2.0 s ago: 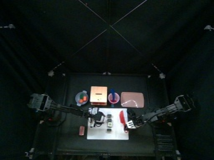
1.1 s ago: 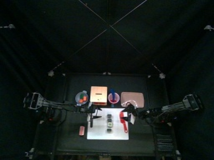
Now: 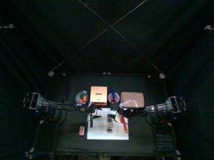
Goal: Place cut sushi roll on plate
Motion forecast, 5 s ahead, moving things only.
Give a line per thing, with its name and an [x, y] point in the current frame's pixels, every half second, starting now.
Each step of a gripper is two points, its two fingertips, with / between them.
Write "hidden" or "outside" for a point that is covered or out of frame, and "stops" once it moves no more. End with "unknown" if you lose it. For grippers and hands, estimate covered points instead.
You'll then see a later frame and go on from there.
dark sushi roll piece: [109, 116] [109, 116] [113, 116] [116, 115] hidden [125, 100] stops
dark sushi roll piece: [110, 121] [110, 121] [110, 121] [110, 121] [110, 121] [110, 121] [110, 121] [110, 121] [110, 120] [123, 108] hidden
robot's left gripper: [102, 109]/[101, 117] [100, 109]/[100, 117] [98, 109]/[98, 116] [98, 109]/[97, 116] [98, 107]/[98, 114] [98, 107]/[97, 114] [98, 107]/[97, 114] [96, 107]/[96, 114] stops
robot's right gripper: [109, 115]/[111, 109] [108, 118]/[110, 111] [108, 118]/[109, 112] [112, 117]/[114, 113] [124, 100]/[127, 98] [122, 99]/[127, 97] [115, 118]/[118, 111] [108, 122]/[110, 115] [109, 121]/[109, 117] [126, 104]/[129, 101] [126, 101]/[132, 98]

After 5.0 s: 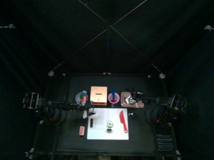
sushi piece with green centre: [110, 125] [110, 125] [110, 125] [110, 125] [110, 124] [128, 109] [135, 101] [136, 100] stops
dark sushi roll piece: [109, 130] [109, 130] [109, 130] [109, 130] [109, 130] [109, 130] [109, 130] [109, 130] [109, 130] [114, 124] [120, 116]
robot's right gripper: [126, 101]/[132, 98] [122, 113]/[125, 107] [109, 126]/[111, 119] [109, 127]/[110, 120] [110, 125]/[112, 119] [131, 107]/[134, 103] [131, 101]/[137, 98] [115, 127]/[117, 119] [108, 134]/[109, 127] [113, 125]/[114, 121] [132, 106]/[135, 104]

